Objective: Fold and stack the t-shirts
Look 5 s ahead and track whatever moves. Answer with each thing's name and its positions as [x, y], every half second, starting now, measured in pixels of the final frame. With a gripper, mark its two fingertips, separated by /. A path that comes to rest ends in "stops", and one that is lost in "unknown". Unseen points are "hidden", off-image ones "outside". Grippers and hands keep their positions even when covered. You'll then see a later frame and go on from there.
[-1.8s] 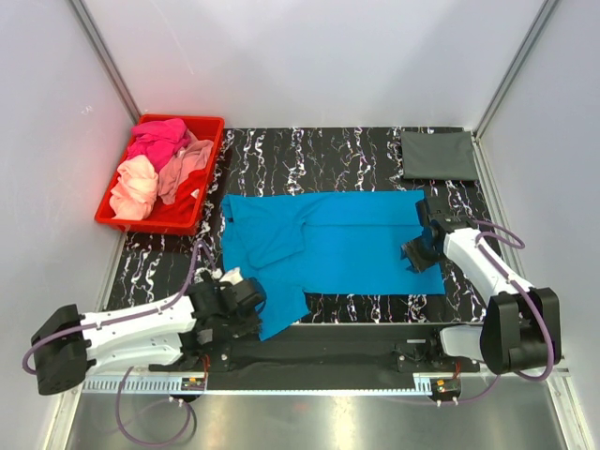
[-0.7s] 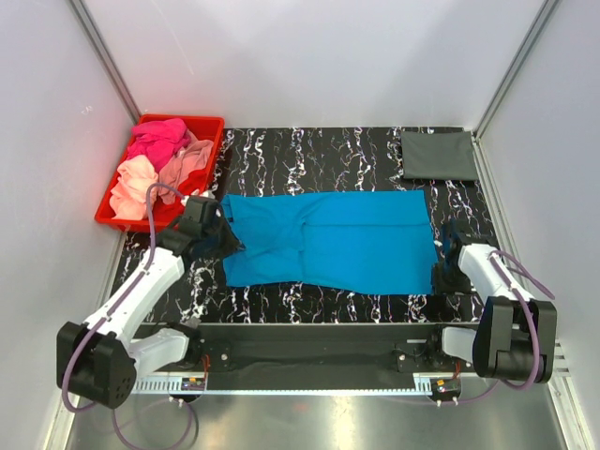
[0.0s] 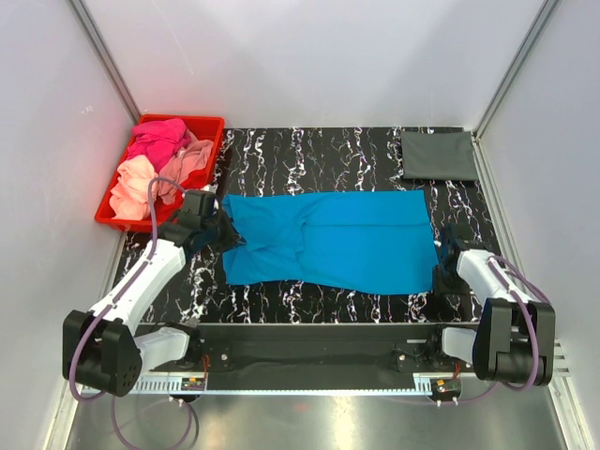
blue t-shirt: [329, 241] [328, 234] [327, 228] stops
robot's left gripper: [244, 241]/[244, 241] [235, 226]/[235, 226] [226, 222]/[226, 222] [219, 219]/[219, 219] [221, 218]/[221, 218] [227, 213]/[227, 213] [233, 205]/[233, 205] [245, 191]/[245, 191] [253, 186]/[253, 186] [246, 199]/[250, 199] [236, 185]/[260, 183]
robot's right gripper: [435, 290]/[435, 290] [440, 278]/[440, 278] [436, 234]/[436, 234] [427, 233]/[427, 233] [423, 218]/[428, 223] [380, 195]/[393, 203] [377, 196]/[389, 204] [375, 200]/[387, 207] [375, 200]/[387, 207] [376, 200]/[387, 207] [378, 206]/[390, 214]

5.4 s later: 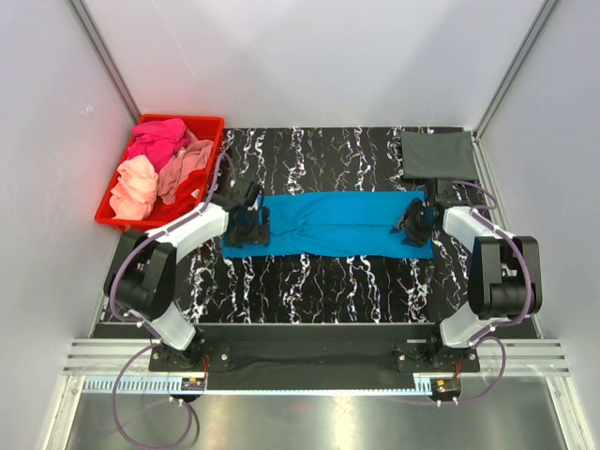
blue t-shirt: [325, 225] [326, 225] [326, 225] [326, 225] [326, 224] [327, 222] [327, 221] [328, 215] [330, 208] [331, 203] [332, 200]
robot's left gripper: [242, 245]/[266, 244] [231, 250]/[257, 248] [236, 215]/[264, 210] [255, 207]/[281, 206] [265, 193]/[290, 192] [278, 169]/[301, 167] [242, 162]/[256, 151] [248, 227]/[254, 220] [255, 213]/[262, 206] [264, 173]/[276, 161] [263, 154]/[282, 144]
robot's right gripper: [392, 232]/[402, 241] [407, 237]/[416, 245] [418, 216]/[430, 225] [416, 207]/[429, 217] [415, 203]/[427, 213] [408, 213]/[419, 223] [409, 213]/[421, 223] [411, 214]/[423, 223] [411, 215]/[422, 224] [396, 237]/[406, 244] [390, 248]/[402, 253]

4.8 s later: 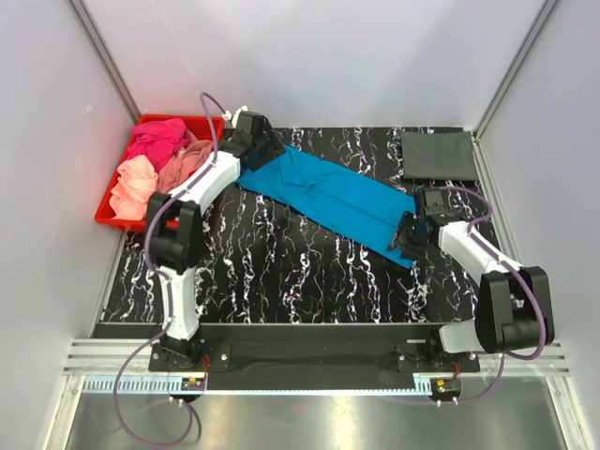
blue t-shirt: [332, 201] [332, 199] [333, 199] [334, 202] [334, 205] [334, 205] [334, 205] [333, 209] [333, 215] [332, 222] [332, 223]
robot's left gripper: [266, 161]/[282, 150] [267, 183]/[280, 176] [268, 183]/[283, 176] [264, 171]/[283, 165] [266, 171]/[285, 165] [263, 152]/[283, 145] [255, 173]/[276, 166] [250, 175]/[273, 168] [246, 180]/[267, 173] [255, 192]/[271, 186] [266, 177]/[268, 176]
robot's right gripper: [389, 249]/[400, 255] [392, 236]/[401, 240] [389, 244]/[396, 248] [370, 265]/[376, 270] [358, 280]/[366, 285] [356, 268]/[369, 267] [359, 275]/[369, 273] [366, 274]/[366, 274] [347, 290]/[347, 290] [344, 293]/[344, 293] [343, 294]/[343, 294]

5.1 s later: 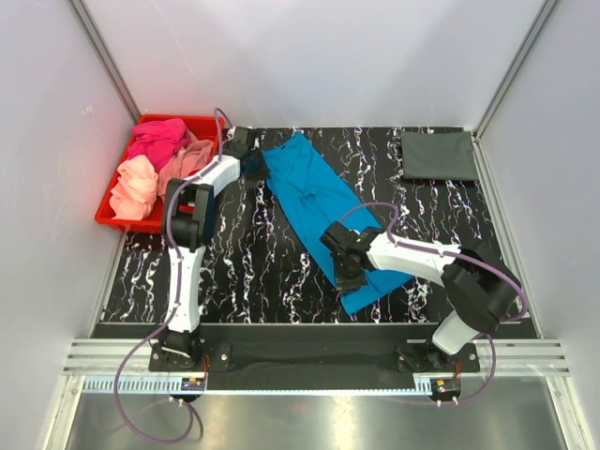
blue t-shirt: [332, 223] [332, 218] [327, 218] [327, 218] [327, 218] [327, 218] [326, 220] [316, 229] stops
robot's left gripper: [266, 177]/[268, 176] [274, 163]/[280, 160] [264, 164]/[282, 155] [288, 251]/[309, 247] [294, 287]/[313, 283] [305, 293]/[316, 291] [308, 296]/[308, 296] [281, 308]/[281, 308] [269, 309]/[287, 308] [274, 313]/[289, 310] [273, 315]/[284, 313]
robot's right gripper: [343, 294]/[343, 294] [324, 284]/[324, 284] [313, 275]/[321, 275] [357, 246]/[363, 247] [367, 256]/[373, 257] [367, 253]/[373, 255] [363, 264]/[371, 267] [348, 293]/[362, 298] [353, 301]/[362, 305] [361, 311]/[362, 312] [361, 310]/[361, 310]

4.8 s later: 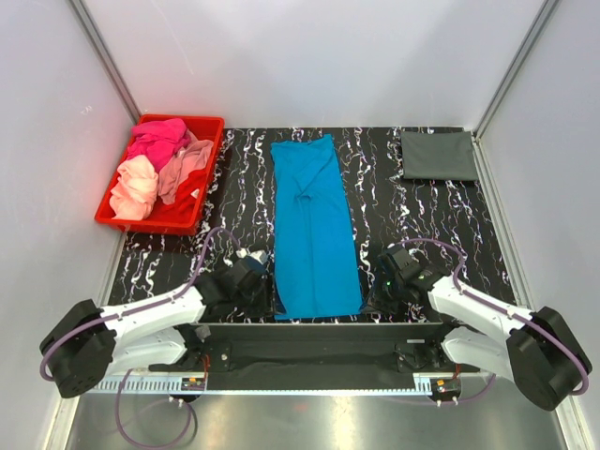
blue t-shirt: [315, 230] [315, 230] [313, 227] [310, 223] [309, 209] [308, 200] stops
robot's left gripper: [271, 314]/[284, 312] [281, 316]/[281, 316] [272, 323]/[272, 323] [274, 287]/[274, 287] [276, 228]/[276, 228] [268, 200]/[268, 200] [268, 199]/[268, 199] [250, 194]/[265, 189] [265, 212]/[280, 208] [258, 239]/[274, 234] [265, 246]/[278, 242]
robot's right gripper: [361, 310]/[361, 310] [361, 310]/[361, 310] [362, 312]/[362, 312] [353, 281]/[353, 281] [342, 231]/[342, 231] [348, 203]/[348, 203] [346, 198]/[346, 198] [342, 183]/[348, 183] [343, 203]/[350, 203] [343, 230]/[351, 231] [346, 243]/[356, 244]

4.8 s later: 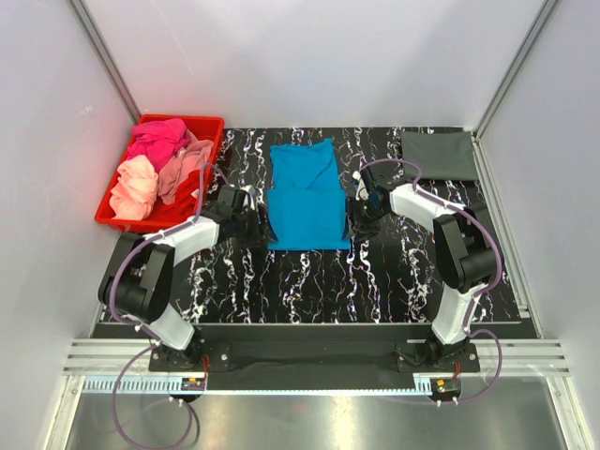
blue t-shirt: [307, 198] [307, 198] [307, 200] [310, 219] [314, 225] [316, 227] [315, 228] [314, 230] [314, 213] [311, 204] [311, 193]
robot's left gripper: [261, 244]/[277, 240] [271, 248]/[278, 246] [275, 249]/[275, 249] [266, 274]/[277, 270] [263, 279]/[277, 274] [269, 280]/[280, 276] [275, 284]/[275, 284] [272, 283]/[272, 283] [274, 241]/[274, 241] [267, 190]/[267, 190] [272, 161]/[272, 161]
robot's right gripper: [344, 239]/[354, 240] [347, 248]/[355, 249] [350, 253]/[350, 253] [354, 276]/[354, 276] [357, 284]/[357, 284] [357, 286]/[357, 286] [359, 284]/[359, 284] [362, 283]/[362, 283] [361, 233]/[361, 233] [351, 182]/[351, 182] [353, 159]/[353, 159]

